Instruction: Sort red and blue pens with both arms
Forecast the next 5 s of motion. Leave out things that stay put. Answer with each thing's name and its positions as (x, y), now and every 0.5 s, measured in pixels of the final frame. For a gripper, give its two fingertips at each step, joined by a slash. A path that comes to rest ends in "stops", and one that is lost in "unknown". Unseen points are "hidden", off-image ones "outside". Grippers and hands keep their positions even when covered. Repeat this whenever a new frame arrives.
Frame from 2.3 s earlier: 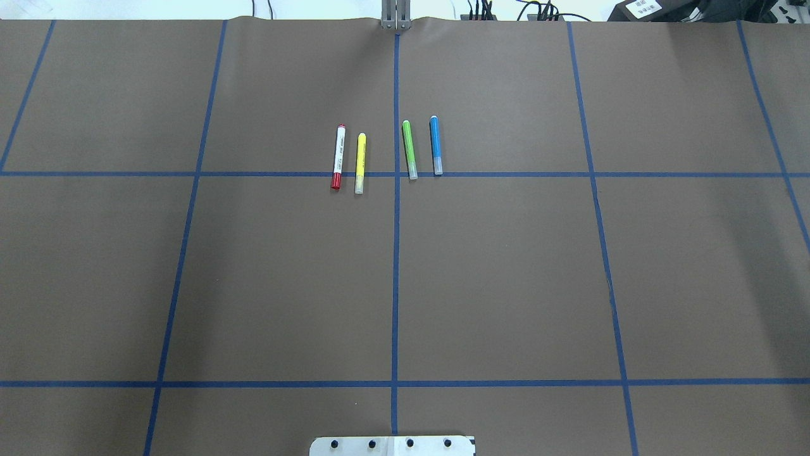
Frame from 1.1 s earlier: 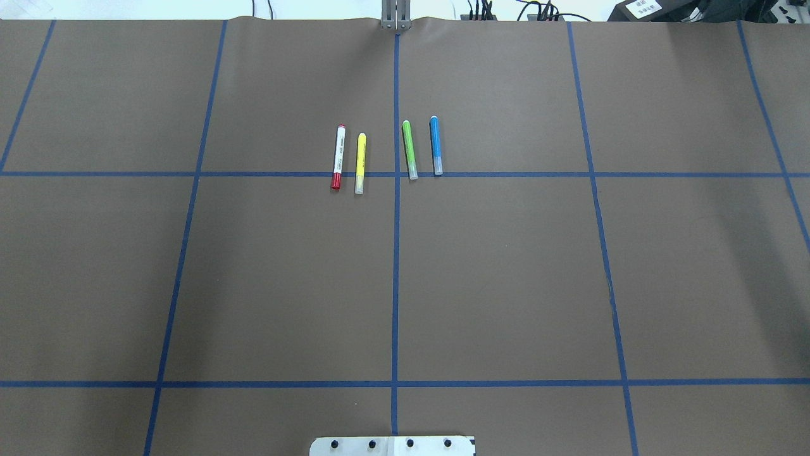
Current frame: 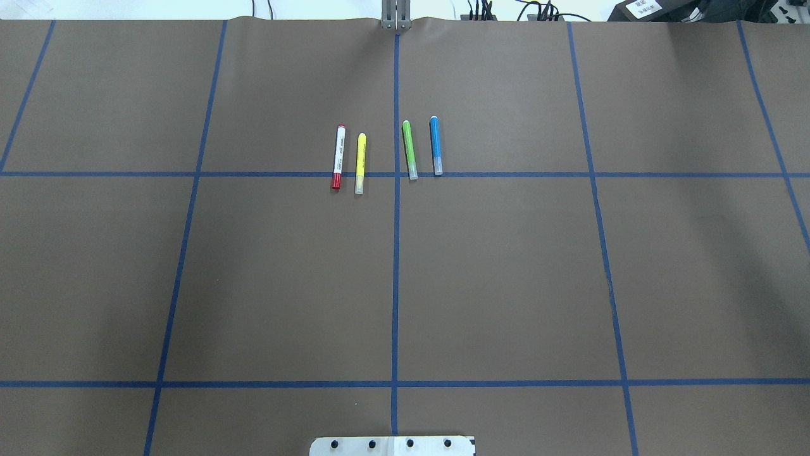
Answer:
robot's left gripper: outside outside (25, 126)/(70, 126) (129, 137)/(176, 133) (219, 151)/(267, 145) (277, 171)/(323, 166) (306, 173)/(342, 172) (316, 173)/(339, 176) stops
robot's right gripper: outside (791, 115)/outside (714, 110)/(762, 101) (641, 120)/(690, 114) (595, 138)/(645, 135) (562, 153)/(612, 152) (557, 154)/(607, 153) stops

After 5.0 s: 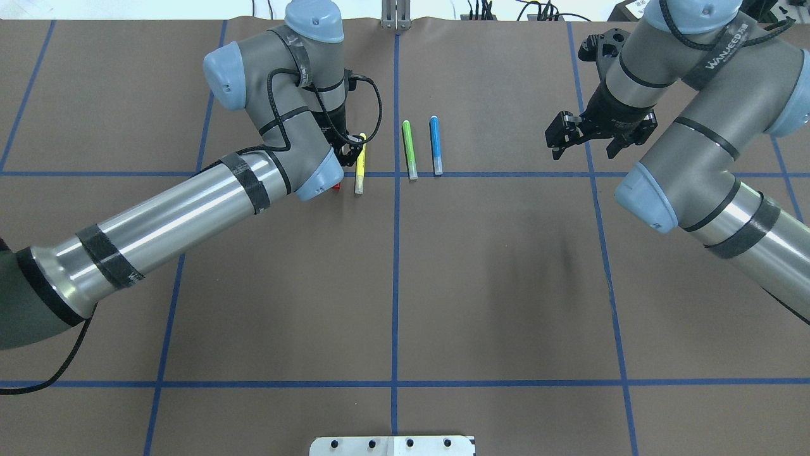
white pen with red cap: (338, 157) hidden hidden hidden hidden hidden hidden (273, 159) (167, 186) (80, 208) hidden
robot's left gripper: (320, 174)/(339, 177) (324, 176)/(343, 178) (331, 183)/(349, 185) (333, 186)/(347, 187) (333, 187)/(345, 188) (336, 185)/(345, 185) (334, 177)/(343, 178) (276, 182)/(285, 183) (140, 210)/(150, 214) outside outside

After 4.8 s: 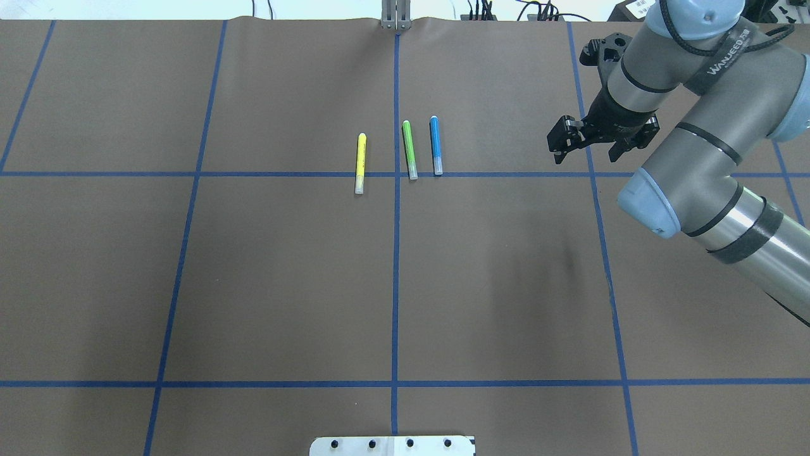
robot's right gripper: (558, 160)/(608, 158) (557, 160)/(607, 158) (556, 163)/(606, 161) (553, 168)/(603, 165) (552, 175)/(602, 171) (551, 182)/(601, 177) (548, 188)/(596, 183) stops

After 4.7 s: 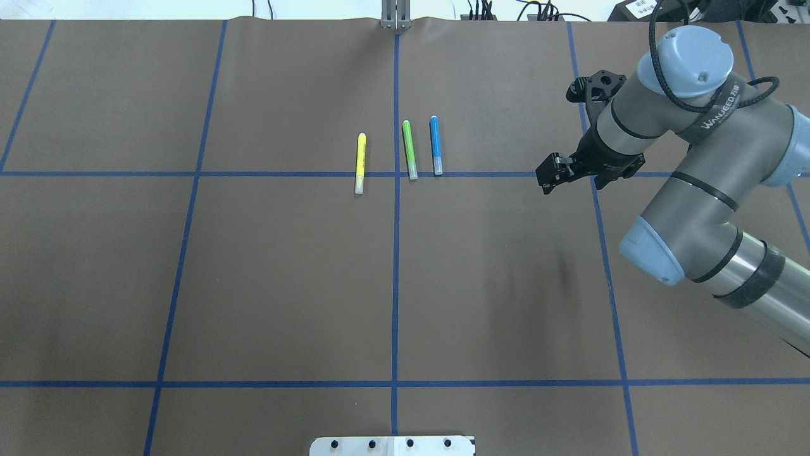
robot's right gripper: (546, 190)/(594, 185) (546, 190)/(594, 185) (546, 190)/(594, 185) (545, 189)/(593, 184) (546, 188)/(594, 183) (541, 187)/(589, 182) (537, 185)/(584, 181) (513, 183)/(561, 182) (468, 159)/(515, 163) (428, 135)/(473, 143) (415, 139)/(454, 145)

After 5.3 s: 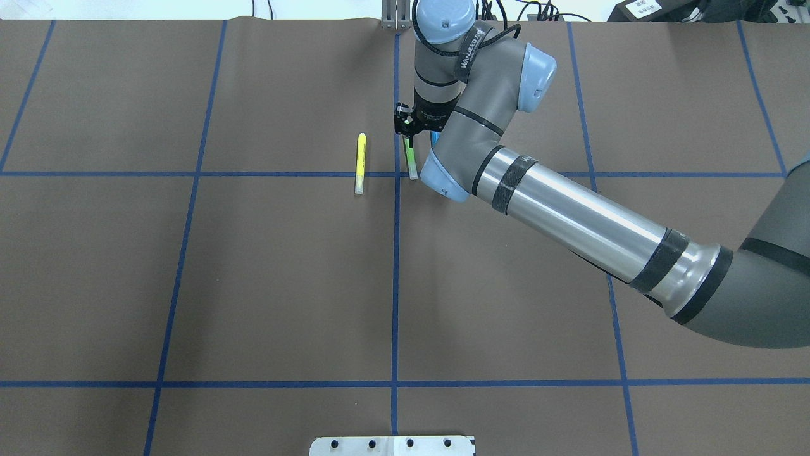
blue pen: (435, 146) (435, 146) (435, 146) (436, 146) (437, 146) (438, 145) (436, 138) (441, 131) (483, 127) (536, 134) (609, 166)
robot's right gripper: (415, 148)/(450, 153) (424, 158)/(450, 161) (429, 164)/(452, 166) (429, 168)/(450, 170) (431, 170)/(448, 172) (435, 172)/(448, 173) (435, 171)/(443, 172) (434, 157)/(443, 157) (480, 155)/(489, 154) (539, 166)/(548, 165) (620, 204)/(629, 201)

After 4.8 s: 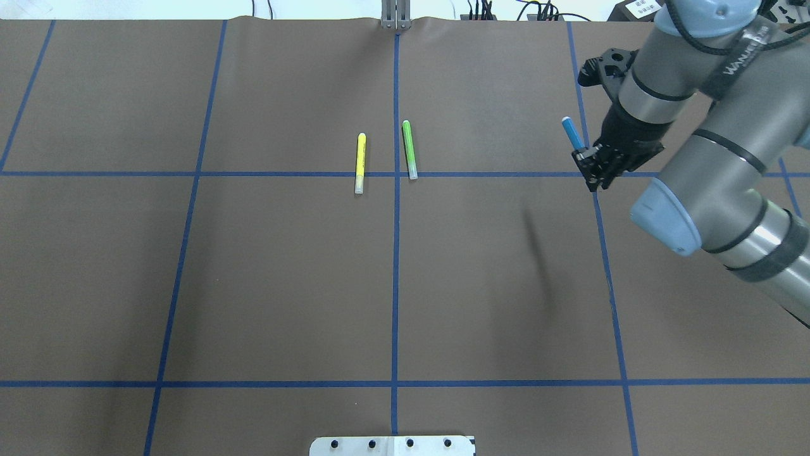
blue pen: (580, 147) (657, 198) hidden hidden hidden hidden hidden hidden hidden hidden hidden
robot's right gripper: (589, 187)/(598, 185) (698, 248)/(707, 244) outside outside outside outside outside outside outside outside outside

